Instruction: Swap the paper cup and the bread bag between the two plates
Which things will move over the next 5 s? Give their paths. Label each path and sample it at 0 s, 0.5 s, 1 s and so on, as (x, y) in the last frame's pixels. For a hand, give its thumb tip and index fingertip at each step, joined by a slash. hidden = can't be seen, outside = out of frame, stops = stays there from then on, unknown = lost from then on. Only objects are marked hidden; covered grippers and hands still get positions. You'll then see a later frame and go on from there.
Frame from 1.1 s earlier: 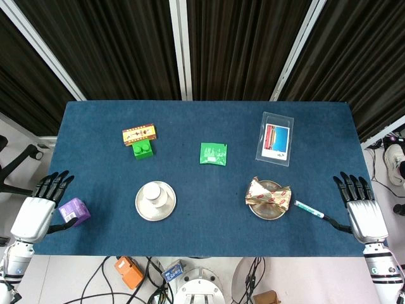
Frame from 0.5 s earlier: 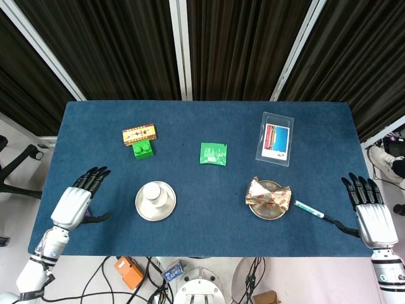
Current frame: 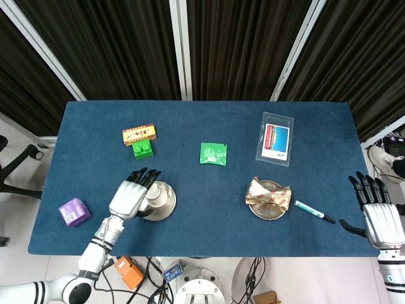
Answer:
white paper cup: (154, 194) (155, 193) (164, 186) (194, 171) (202, 175) stops
gold and red bread bag: (268, 196) (268, 196) (268, 196) (268, 196) (268, 196) (268, 196) (270, 197) (264, 206) (225, 215) (214, 215) (215, 215)
round metal plate: (267, 200) (267, 200) (267, 200) (267, 200) (267, 200) (267, 200) (269, 202) (273, 208) stops
left robot hand: (152, 211)/(160, 172) (159, 203)/(162, 178) (167, 195)/(168, 174) (196, 181)/(199, 158) (209, 189)/(220, 155) (184, 195)/(195, 156) (124, 205)/(126, 163) (118, 205)/(117, 163) (108, 202)/(103, 159) (101, 201)/(93, 157) (97, 199)/(89, 155)
right robot hand: (340, 220)/(349, 176) (341, 221)/(351, 177) (340, 222)/(349, 177) (339, 221)/(347, 177) (339, 222)/(347, 177) (301, 213)/(297, 171) (261, 210)/(254, 186) (257, 210)/(249, 187) (219, 219)/(206, 196) (210, 220)/(191, 192) (213, 205)/(191, 171)

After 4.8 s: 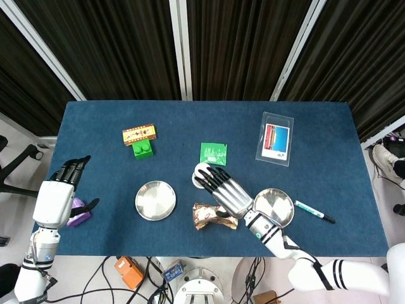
white paper cup: (202, 175) (202, 175) (205, 175) (241, 183) (276, 199) (276, 205) stops
gold and red bread bag: (215, 215) (215, 215) (215, 215) (215, 215) (215, 215) (215, 215) (215, 215) (215, 215) (217, 214) (218, 212) (170, 193)
left robot hand: (99, 199)/(90, 156) (95, 198)/(87, 154) (91, 198)/(84, 155) (93, 208)/(88, 165) (99, 210)/(98, 168) (105, 213)/(105, 171) (146, 233)/(157, 191) (189, 233)/(205, 197) (206, 224)/(215, 200) (206, 222)/(215, 202) (161, 204)/(165, 184)
right robot hand: (216, 213)/(195, 178) (207, 193)/(186, 160) (204, 187)/(191, 163) (243, 194)/(233, 172) (276, 210)/(268, 189) (278, 221)/(263, 187) (306, 224)/(304, 184) (328, 223)/(331, 181) (333, 222)/(337, 178) (333, 222)/(337, 179) (330, 225)/(332, 181)

